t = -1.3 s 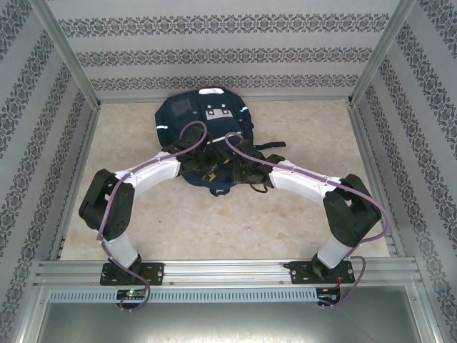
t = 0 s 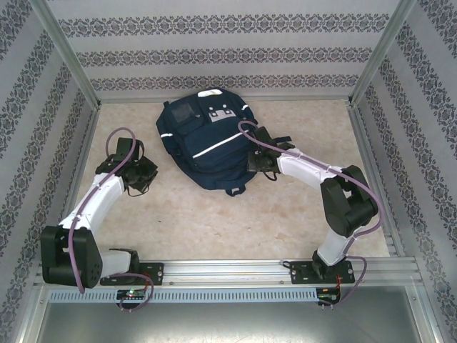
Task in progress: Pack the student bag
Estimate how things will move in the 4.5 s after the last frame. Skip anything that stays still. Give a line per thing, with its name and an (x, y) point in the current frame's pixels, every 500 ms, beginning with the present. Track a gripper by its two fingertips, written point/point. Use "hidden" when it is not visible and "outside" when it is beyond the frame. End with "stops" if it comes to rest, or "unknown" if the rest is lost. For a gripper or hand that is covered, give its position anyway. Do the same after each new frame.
navy blue backpack: (209, 139) (203, 140) (199, 139) (199, 138) (198, 137) (198, 137) (203, 140) stops
robot's left gripper: (154, 175)/(154, 175) (181, 178)/(189, 168) (185, 190)/(193, 177) (191, 179)/(191, 179) (184, 174)/(184, 174) (184, 174)/(185, 174) (208, 177)/(221, 168) (152, 149)/(179, 140) (111, 171)/(137, 164) (129, 166)/(153, 163)
robot's right gripper: (256, 163)/(256, 164) (227, 176)/(227, 176) (205, 181)/(205, 181) (206, 182)/(207, 182) (230, 164)/(231, 164) (237, 156)/(237, 156) (260, 127)/(276, 129) (286, 133)/(313, 137) (295, 156)/(321, 157) (303, 154)/(328, 156)

